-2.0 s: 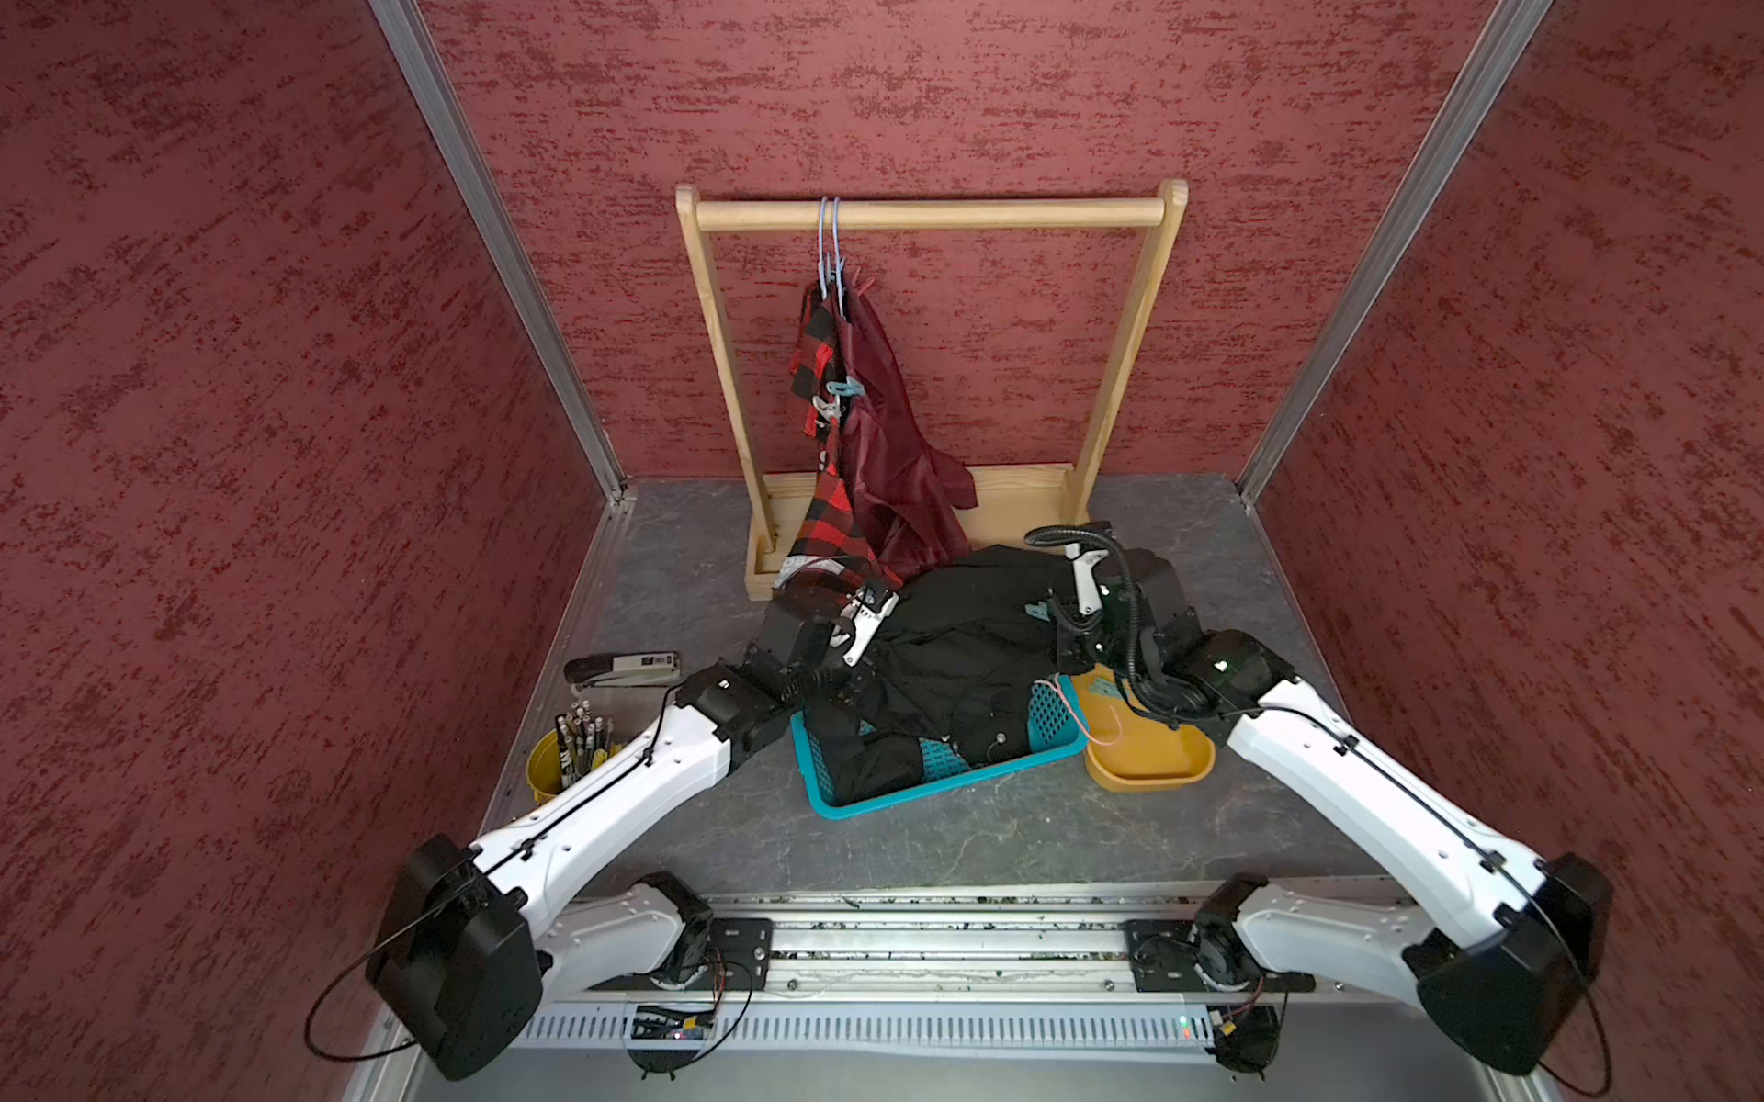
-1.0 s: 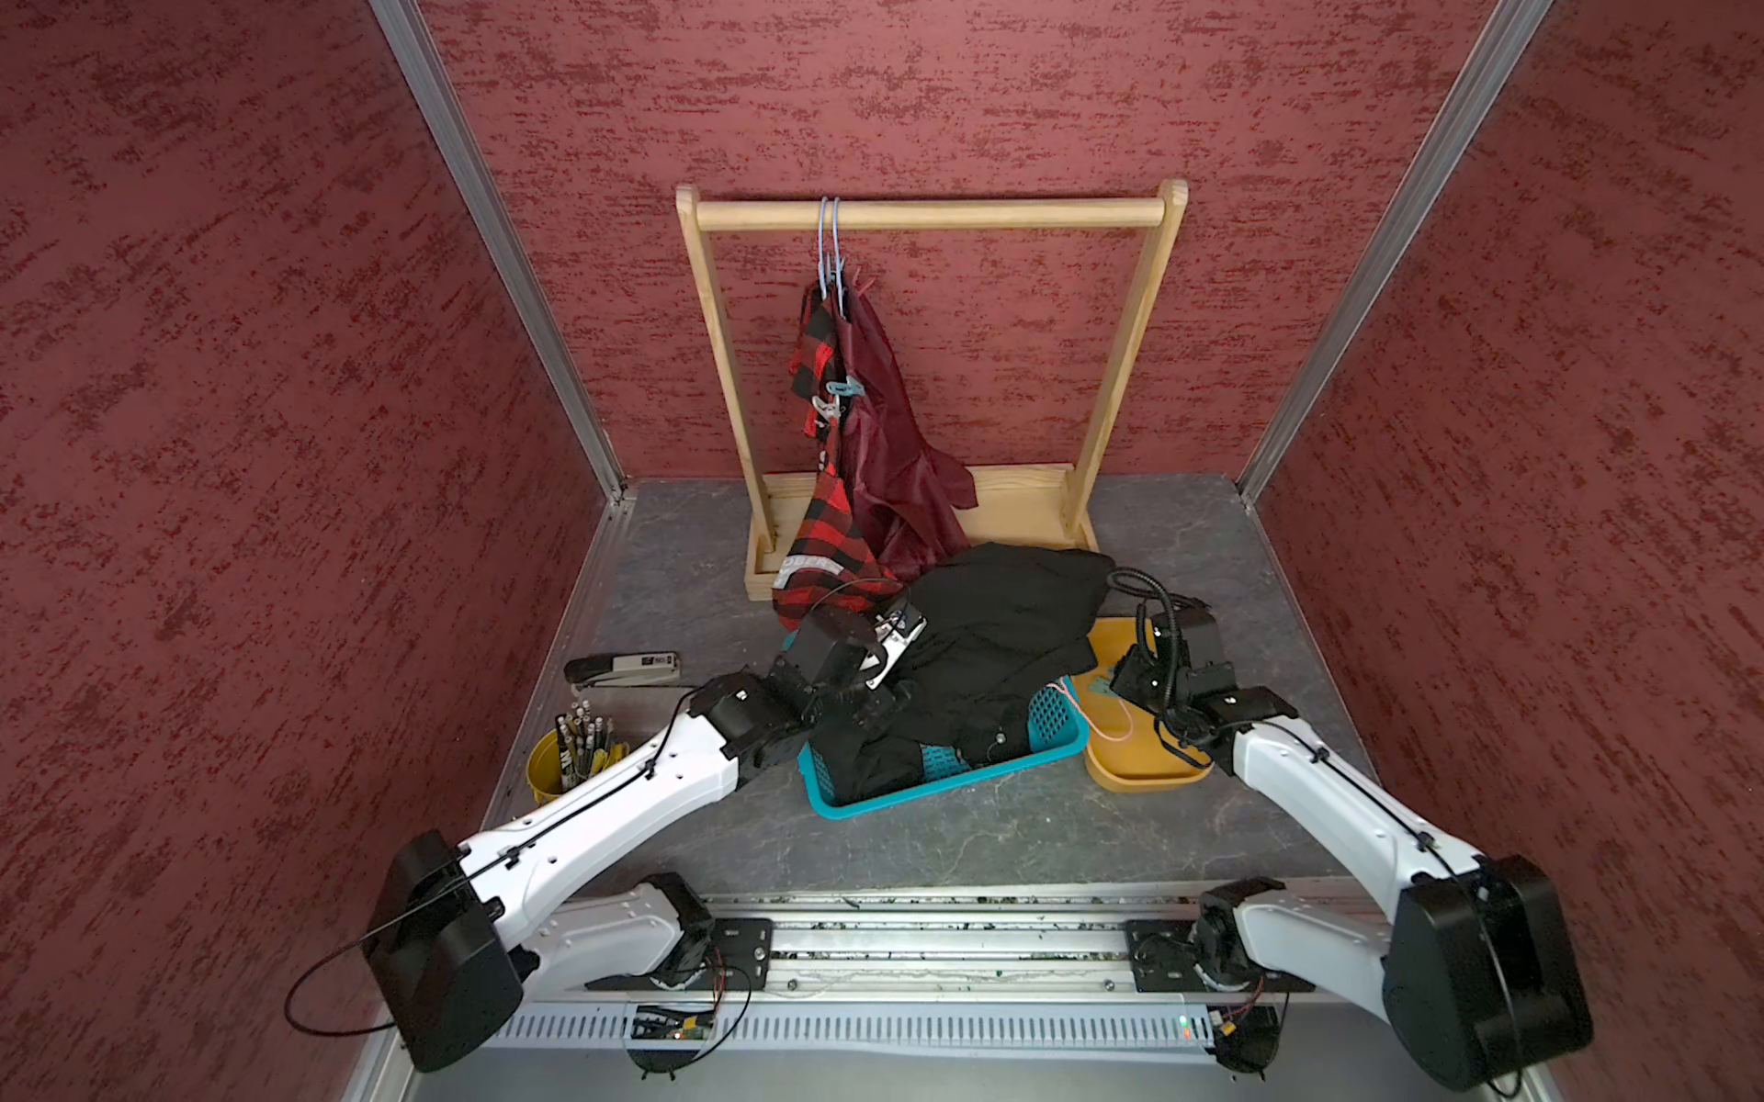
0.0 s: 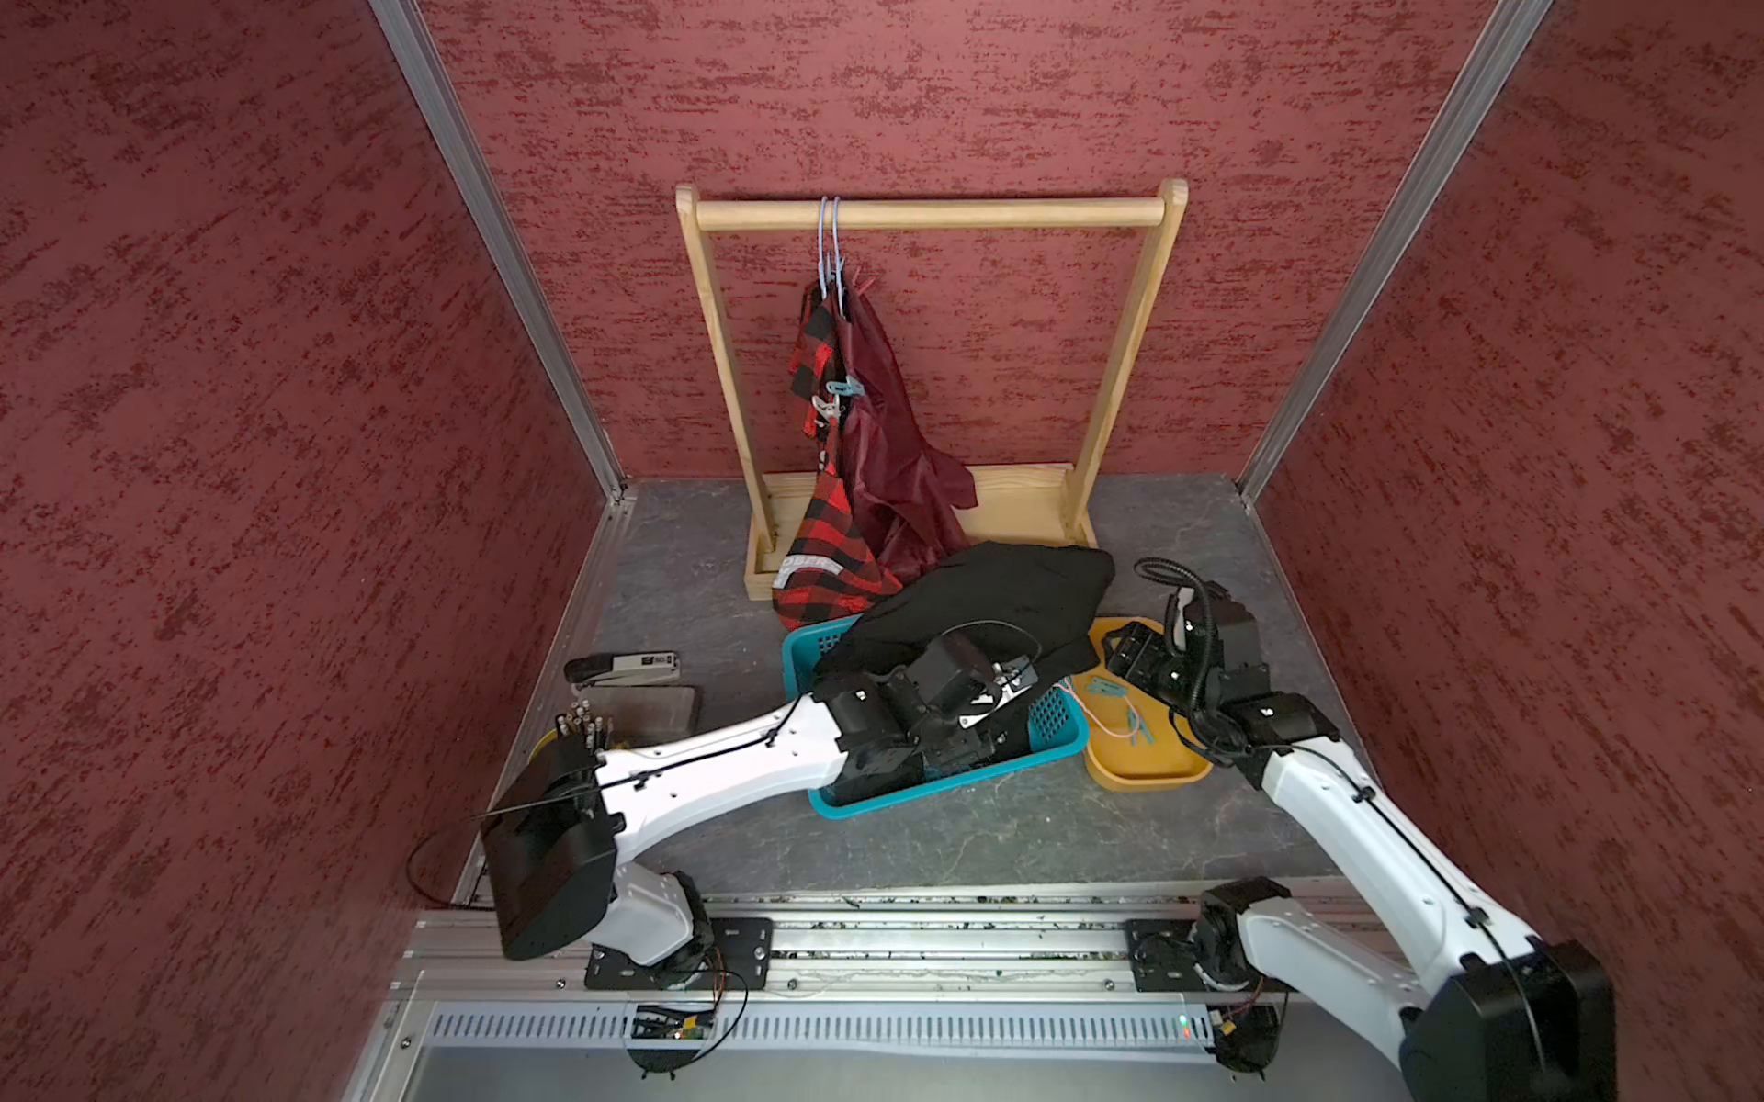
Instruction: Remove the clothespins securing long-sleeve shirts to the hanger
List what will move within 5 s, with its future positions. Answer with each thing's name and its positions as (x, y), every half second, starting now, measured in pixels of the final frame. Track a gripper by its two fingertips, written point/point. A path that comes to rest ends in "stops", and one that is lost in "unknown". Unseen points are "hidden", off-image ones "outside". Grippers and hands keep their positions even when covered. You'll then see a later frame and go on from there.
black long-sleeve shirt: (962, 658) (962, 658) (948, 657) (926, 665) (923, 670) (923, 672) (924, 669) (926, 664) (926, 664) (918, 662) (912, 662)
pink wire hanger: (1011, 656) (1011, 656) (994, 626) (965, 586) (954, 585) (954, 587) (956, 584) stops
robot's left gripper: (956, 673)/(982, 732) (980, 669)/(996, 713) (982, 670)/(984, 674) (927, 625)/(930, 628) (936, 642)/(939, 644) (941, 647)/(944, 649) (917, 633)/(954, 654) (848, 637)/(911, 686) (831, 669)/(851, 682) (816, 658)/(819, 660) (777, 649)/(778, 649)
robot's right gripper: (1104, 639)/(1146, 664) (1105, 642)/(1148, 667) (1109, 618)/(1154, 644) (1105, 563)/(1143, 575) (982, 572)/(1011, 567) (966, 555)/(978, 552) (975, 549)/(978, 548) (991, 529)/(995, 529) (995, 531)/(998, 530) (995, 533)/(999, 533) (1030, 521)/(1033, 521)

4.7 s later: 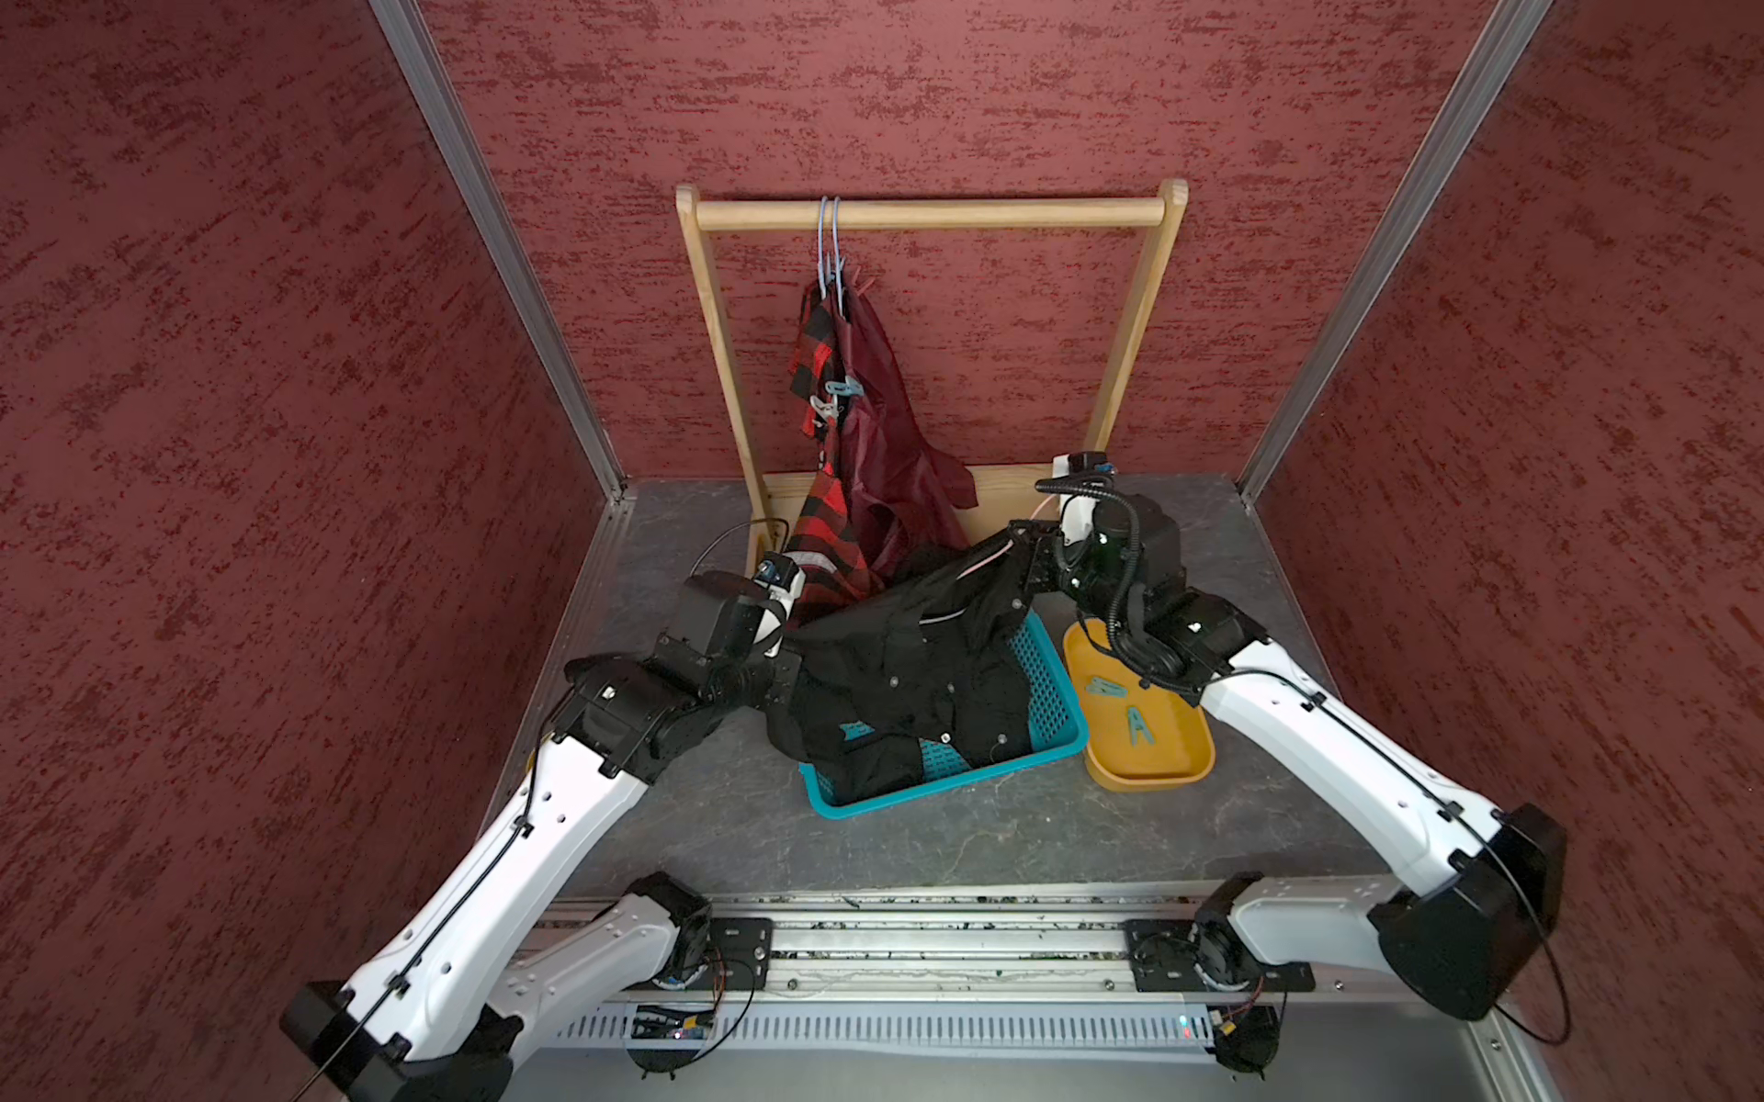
pink wire hanger: (965, 581) (973, 590) (978, 596) (976, 600) stops
robot's left gripper: (791, 651)/(794, 652) (772, 634)/(774, 634) (768, 596)/(770, 596) (750, 573)/(752, 573) (740, 560)/(742, 560) (825, 589)/(826, 589) (866, 655)/(885, 658) (802, 607)/(861, 626) (907, 635)/(940, 676) (918, 651)/(931, 669) (919, 658)/(922, 660)
robot's right gripper: (1013, 526)/(1016, 526) (1034, 530)/(1038, 530) (1046, 555)/(1049, 554) (1045, 560)/(1048, 559) (1049, 570)/(1053, 570) (1047, 568)/(1051, 568) (1039, 567)/(1043, 567) (1029, 567)/(1032, 567) stops

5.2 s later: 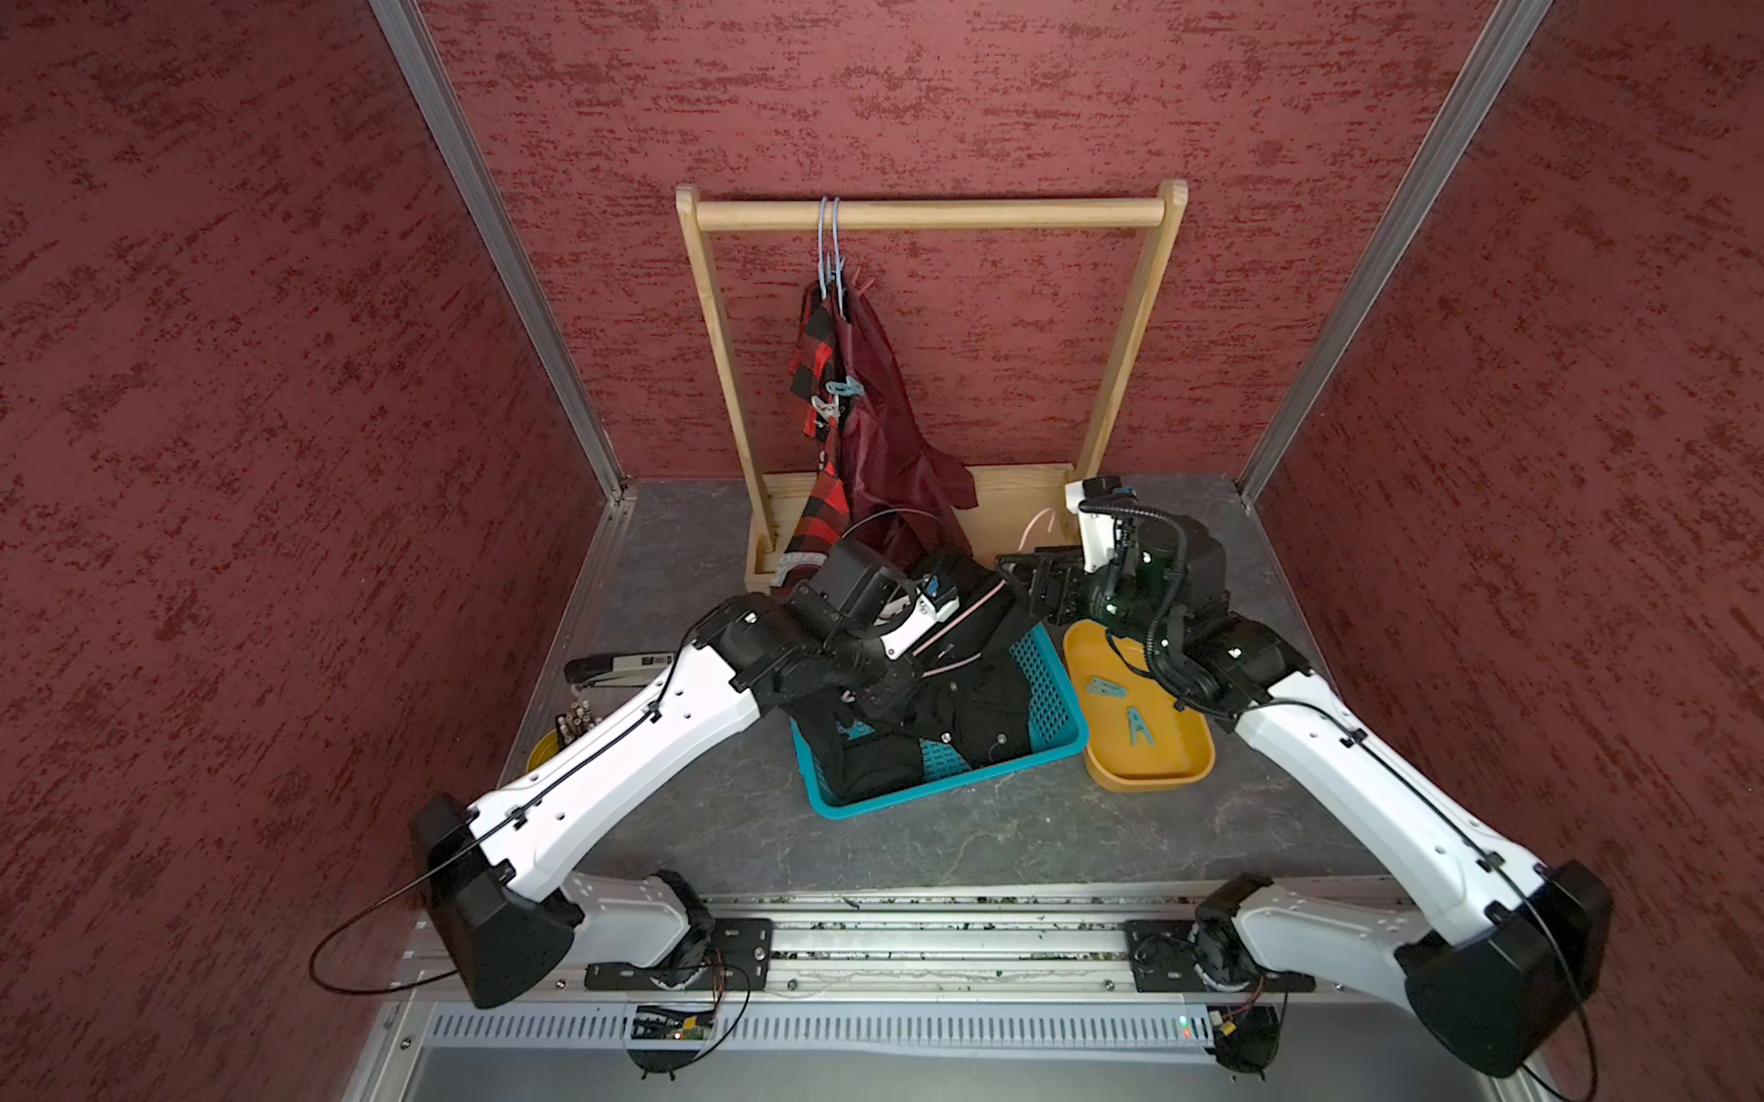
pink wire hanger: (967, 612) (926, 623) (892, 640) (858, 658) (912, 527) (987, 358) (990, 324) (990, 314) (1009, 337) (990, 342) (1006, 345)
robot's left gripper: (910, 664)/(912, 667) (847, 687)/(850, 689) (799, 663)/(801, 666) (777, 716)/(779, 719) (742, 701)/(745, 704) (921, 450)/(925, 451) (971, 379)/(975, 379) (961, 377)/(964, 377) (976, 391)/(979, 391) (979, 407)/(1008, 410) (929, 383)/(1004, 396)
robot's right gripper: (997, 561)/(1034, 555) (998, 511)/(1047, 505) (1032, 490)/(1087, 500) (1036, 498)/(1091, 512) (1032, 501)/(1087, 521) (1080, 491)/(1136, 512) (1079, 524)/(1135, 543) (1074, 529)/(1127, 549) (1070, 541)/(1122, 563) (1067, 543)/(1118, 565) (1052, 544)/(1102, 566)

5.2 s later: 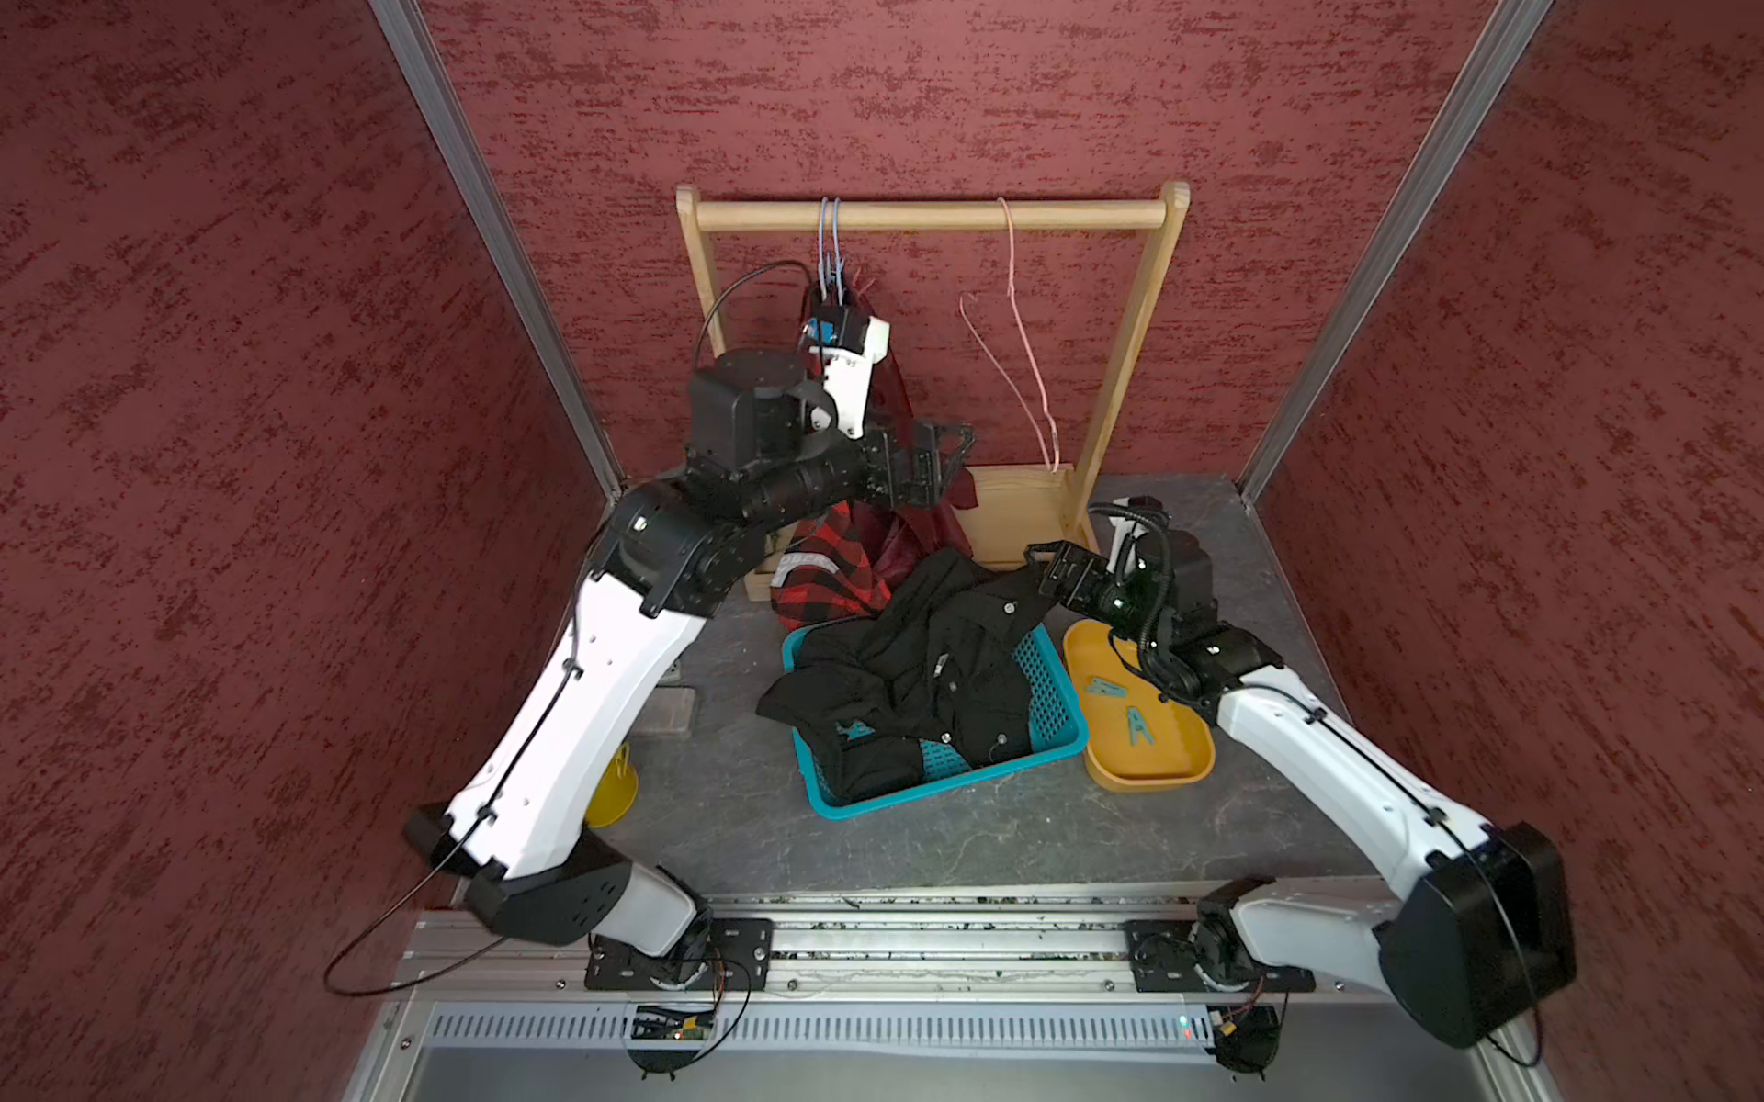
black long-sleeve shirt: (918, 675) (918, 675) (914, 676) (910, 678) (900, 694) (905, 704) (914, 707) (918, 706) (902, 705) stops
pink wire hanger: (1017, 347) (976, 331) (983, 333) stops
robot's left gripper: (895, 416)/(972, 434) (821, 625)/(893, 634) (805, 671)/(877, 671) (764, 659)/(838, 646) (764, 660)/(837, 650) (815, 681)/(886, 679) (856, 698)/(921, 692) (867, 711)/(929, 704) (845, 702)/(905, 699) (830, 670)/(892, 670) (786, 566)/(857, 567)
robot's right gripper: (1030, 549)/(1079, 571) (1021, 557)/(1060, 588) (1020, 569)/(1023, 572) (975, 560)/(976, 561) (915, 627)/(916, 627) (923, 692)/(925, 693) (931, 672)/(970, 685) (942, 633)/(988, 649) (921, 624)/(956, 632) (923, 655)/(952, 665) (944, 673)/(973, 688)

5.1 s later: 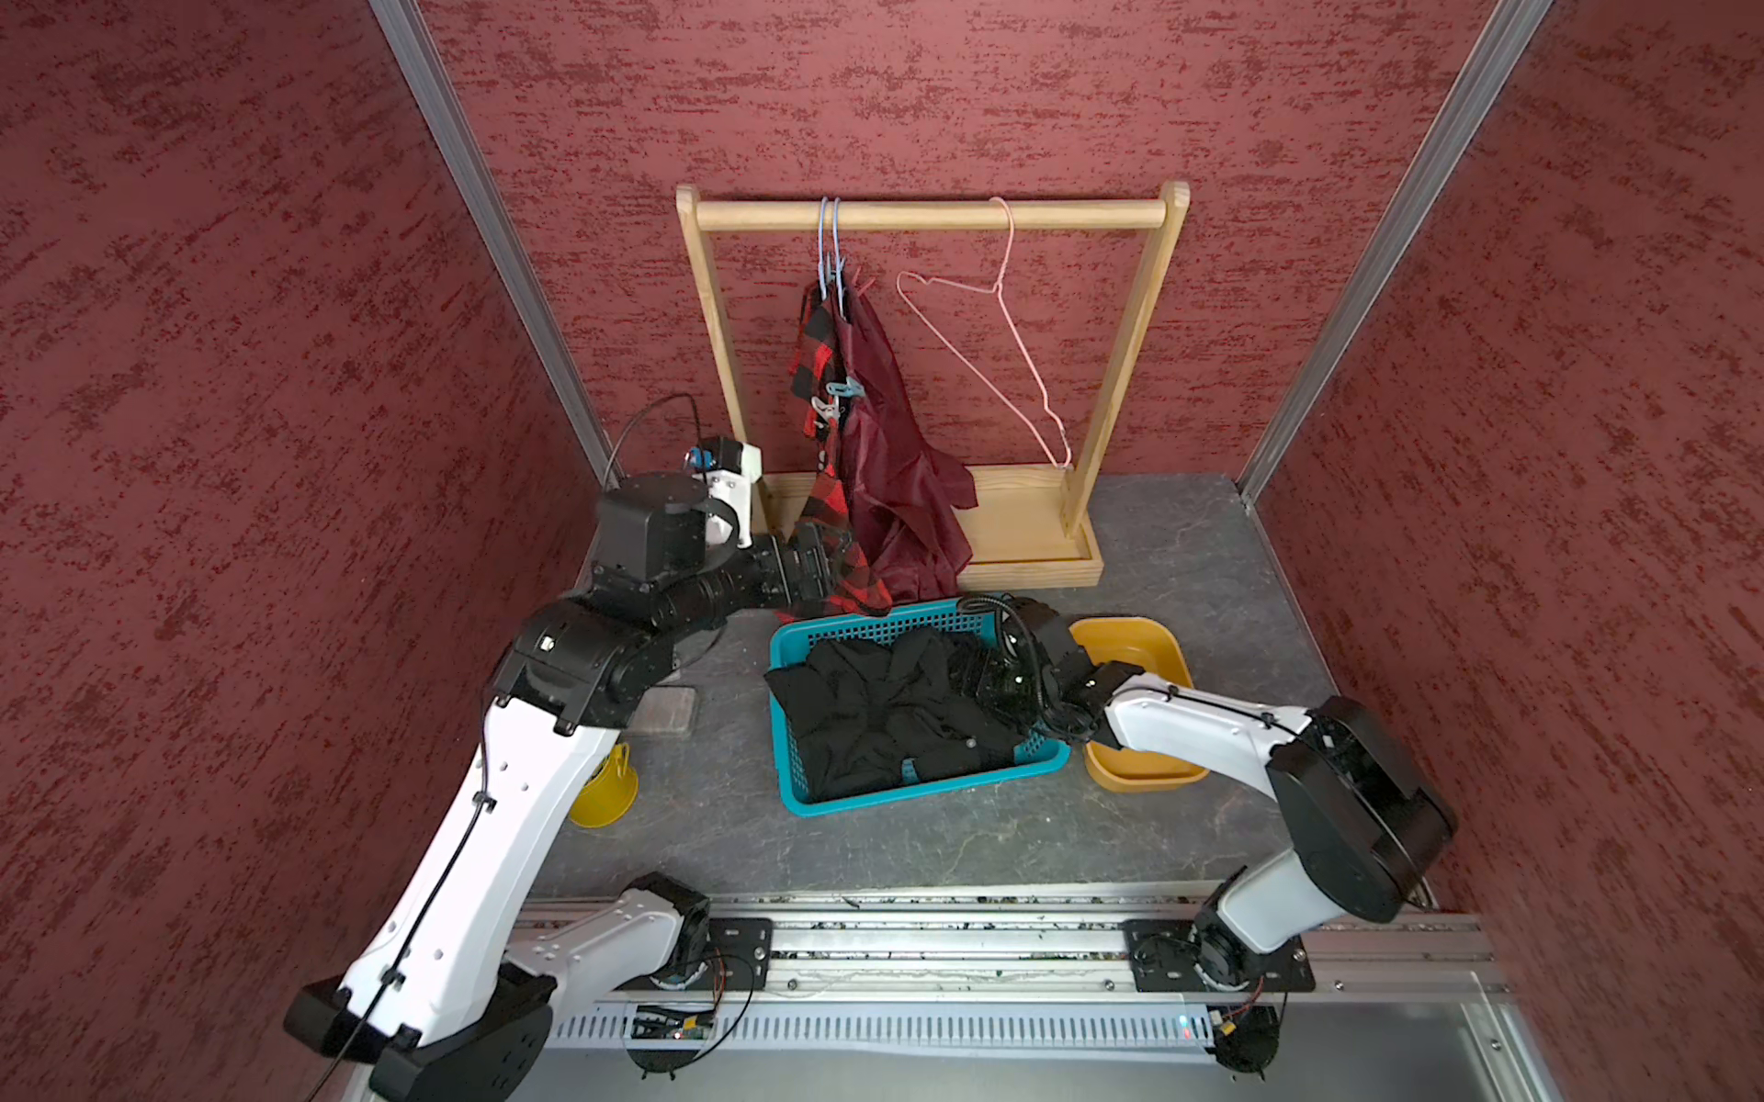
red and black plaid shirt: (830, 468) (830, 468) (828, 468) (823, 468) (820, 464) (814, 460) (806, 459) (794, 472) (779, 474) (750, 469) (703, 464)
light blue hanger: (824, 320) (824, 320) (823, 320) (816, 319) (800, 315) (787, 308) (771, 308) (766, 324) (751, 329) (714, 331) (654, 349)
white clothespin: (827, 410) (827, 410) (824, 410) (815, 408) (805, 401) (789, 394) (766, 398) (749, 420) (723, 427) (674, 445) (592, 514)
teal clothespin: (832, 275) (832, 275) (832, 275) (832, 275) (829, 272) (812, 266) (798, 266) (802, 285) (795, 279) (772, 255) (757, 215)
robot's left gripper: (773, 542)/(846, 538) (776, 486)/(831, 476) (792, 469)/(836, 460) (816, 454)/(839, 449) (821, 432)/(824, 432) (800, 425)/(803, 425) (777, 430)/(780, 430) (770, 463)/(773, 463) (750, 468)/(754, 468) (714, 488)/(718, 488) (645, 560)/(648, 561)
robot's right gripper: (948, 676)/(978, 692) (940, 620)/(981, 641) (941, 607)/(983, 627) (940, 601)/(988, 621) (943, 591)/(990, 609) (938, 578)/(986, 593) (927, 584)/(975, 598) (877, 591)/(930, 580) (789, 649)/(842, 610) (748, 587)/(767, 576) (734, 492)/(751, 486)

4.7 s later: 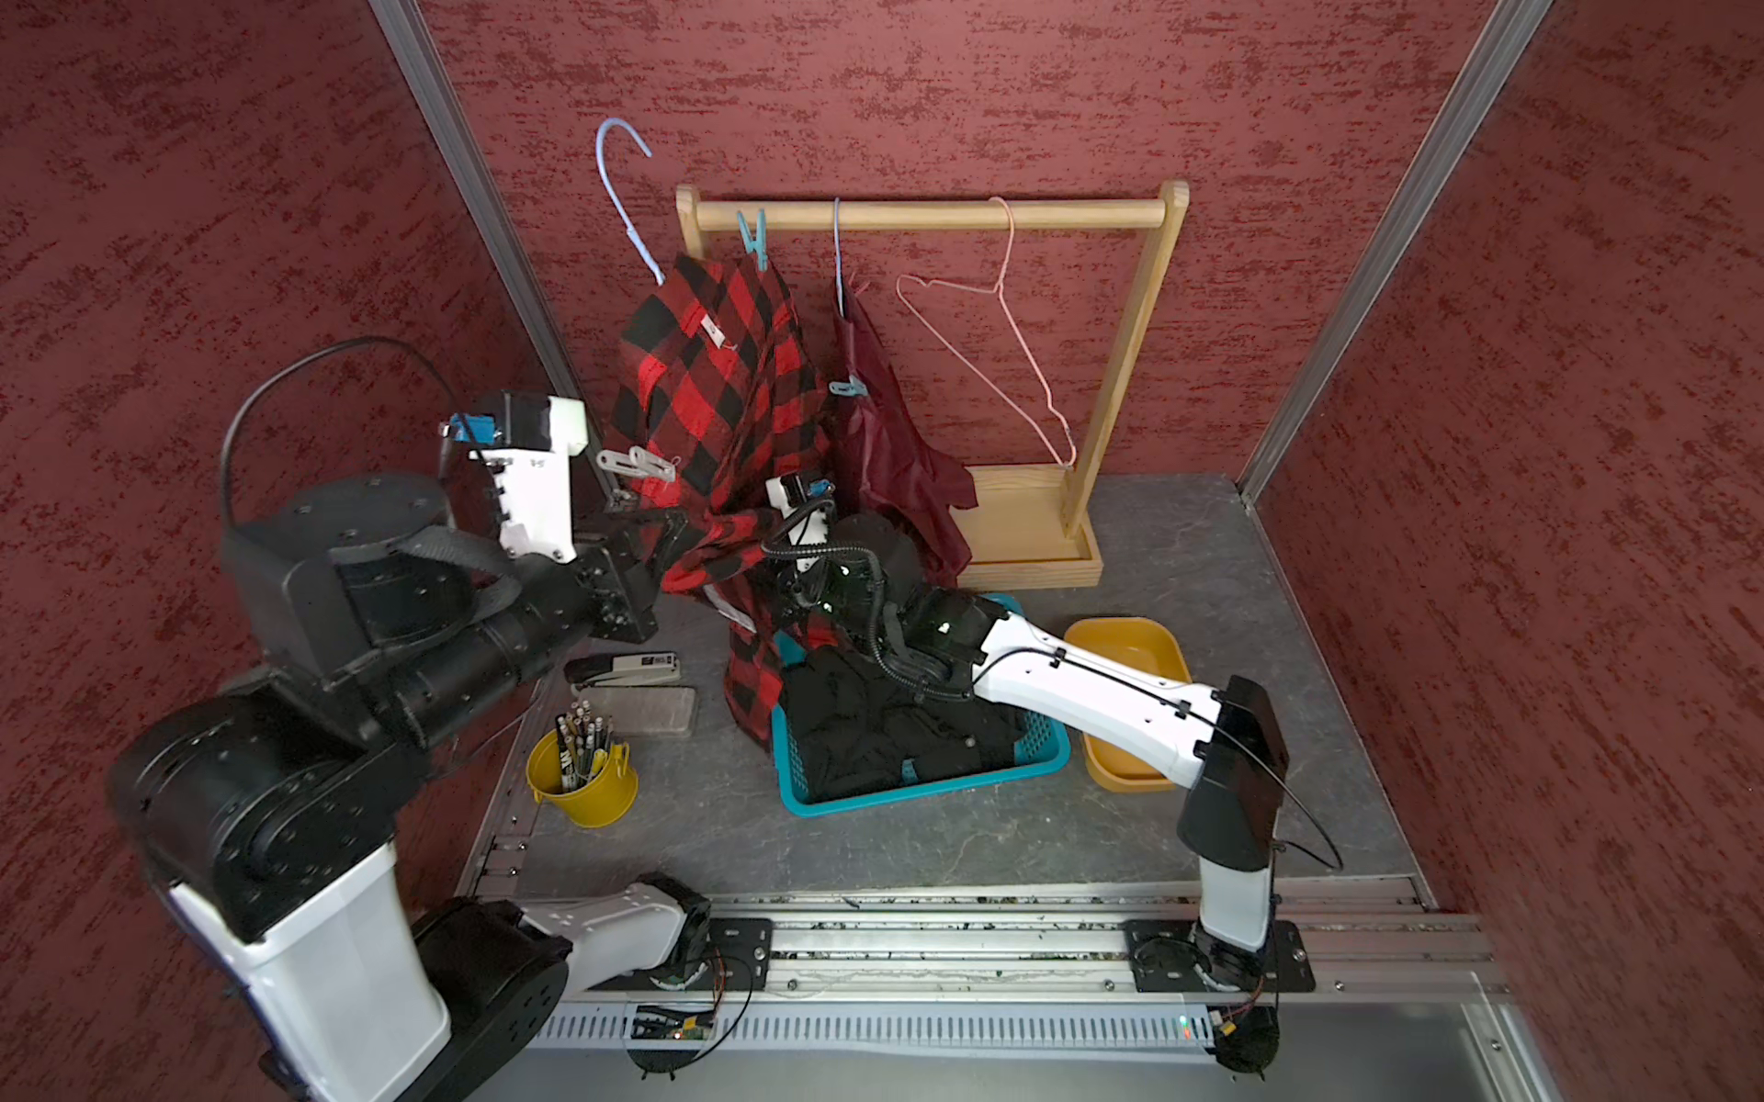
red and black plaid shirt: (728, 466) (686, 463) (700, 485) (799, 506) (849, 538) (862, 583) (878, 588) (901, 583) (937, 568) (980, 549) (983, 543)
light blue hanger: (681, 331) (637, 361) (623, 408) (696, 428) (784, 446) (835, 484) (865, 470) (893, 444) (942, 420) (1014, 387) (1015, 379)
white clothespin: (637, 463) (562, 548) (499, 664) (529, 696) (632, 656) (702, 649) (745, 612) (784, 569) (827, 534) (891, 486) (891, 476)
teal clothespin: (753, 237) (761, 201) (824, 176) (957, 185) (993, 269) (993, 360) (1006, 365) (1027, 351) (1081, 336) (1155, 316) (1155, 305)
robot's left gripper: (681, 511)/(685, 512) (632, 589)/(635, 590) (590, 694)/(592, 698) (588, 758)/(589, 764) (701, 687)/(703, 690) (746, 693)/(747, 696) (771, 681)/(773, 684) (815, 608)/(816, 610) (837, 589)/(839, 591) (906, 545)/(907, 547) (919, 512)/(920, 514)
robot's right gripper: (742, 550)/(760, 542) (740, 479)/(755, 475) (769, 495)/(786, 490) (830, 537)/(849, 532) (891, 557)/(909, 554) (925, 562)/(941, 562) (910, 605)/(950, 606) (897, 640)/(968, 628) (1023, 548)/(1084, 566) (1085, 541)/(1136, 574) (1110, 542)/(1155, 578)

